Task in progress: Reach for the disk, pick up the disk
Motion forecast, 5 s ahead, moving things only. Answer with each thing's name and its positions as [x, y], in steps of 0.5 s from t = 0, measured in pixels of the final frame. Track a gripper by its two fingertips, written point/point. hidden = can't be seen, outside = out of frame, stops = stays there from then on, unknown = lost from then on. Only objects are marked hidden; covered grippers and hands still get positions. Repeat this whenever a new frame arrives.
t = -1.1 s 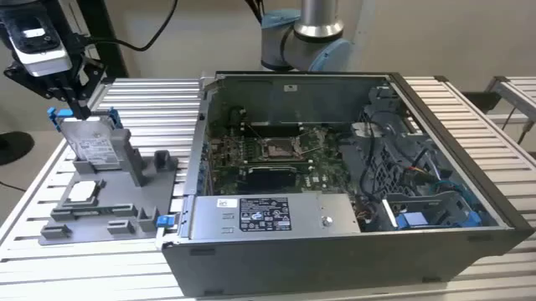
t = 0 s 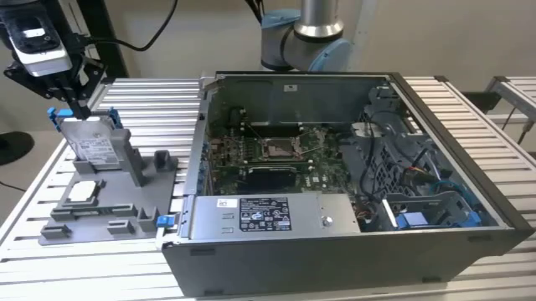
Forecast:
gripper: [89, 119]/[89, 119] [90, 116]/[90, 116] [94, 108]/[94, 108] [90, 102]/[90, 102] [78, 98]/[78, 98] [66, 97]/[66, 97] [61, 98]/[61, 98] [59, 101]/[59, 101] [57, 104]/[57, 104] stops

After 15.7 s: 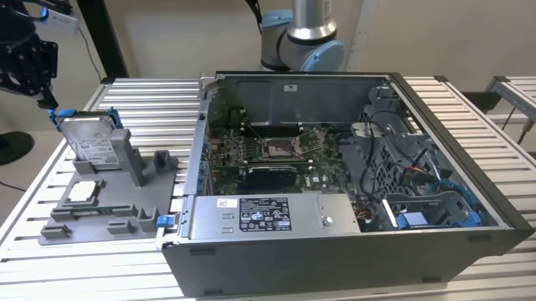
gripper: [51, 109]/[51, 109] [55, 109]/[55, 109] [61, 109]/[61, 109] [65, 103]/[65, 103] [64, 102]/[64, 102] [62, 102]/[62, 102] [70, 81]/[45, 112] [70, 81]/[45, 112] [70, 82]/[45, 112] [70, 83]/[45, 113] [70, 87]/[45, 118]

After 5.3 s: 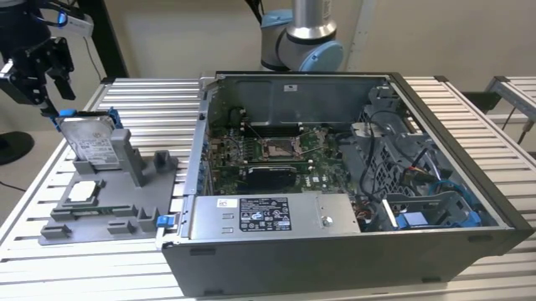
gripper: [71, 90]/[46, 121] [73, 94]/[48, 125] [75, 98]/[51, 129] [77, 102]/[54, 133] [79, 106]/[56, 137] [81, 110]/[59, 141] [83, 113]/[62, 145] [85, 116]/[64, 148] [86, 119]/[66, 151] stops

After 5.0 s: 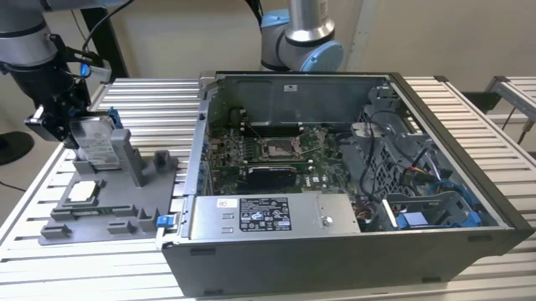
gripper: [88, 121]/[68, 153] [88, 121]/[69, 153] [88, 121]/[69, 153] [82, 141]/[82, 141] [82, 141]/[82, 141] [82, 141]/[82, 141] [82, 141]/[82, 141] [82, 141]/[82, 141] [81, 140]/[81, 140] [80, 138]/[80, 138] [79, 135]/[79, 135]

